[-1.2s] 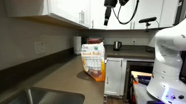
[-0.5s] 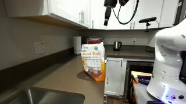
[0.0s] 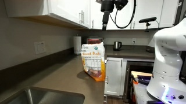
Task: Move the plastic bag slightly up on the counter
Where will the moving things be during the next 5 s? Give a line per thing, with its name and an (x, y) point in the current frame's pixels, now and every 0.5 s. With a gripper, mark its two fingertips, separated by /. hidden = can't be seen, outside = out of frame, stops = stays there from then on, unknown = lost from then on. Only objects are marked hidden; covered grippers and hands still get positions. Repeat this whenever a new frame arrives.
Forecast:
white and orange snack bag: (94, 61) (94, 61) (94, 61) (94, 61) (94, 61) (93, 61) (91, 62) (88, 62) (85, 63) stops
black robot gripper: (104, 31)/(105, 30) (103, 38)/(103, 36) (101, 44)/(102, 42) (100, 48)/(101, 45) (98, 52)/(99, 49) (93, 52)/(94, 50) (87, 52)/(88, 51) (82, 51)/(84, 50) (77, 51)/(80, 49) (77, 50)/(81, 47) (83, 38)/(87, 37)

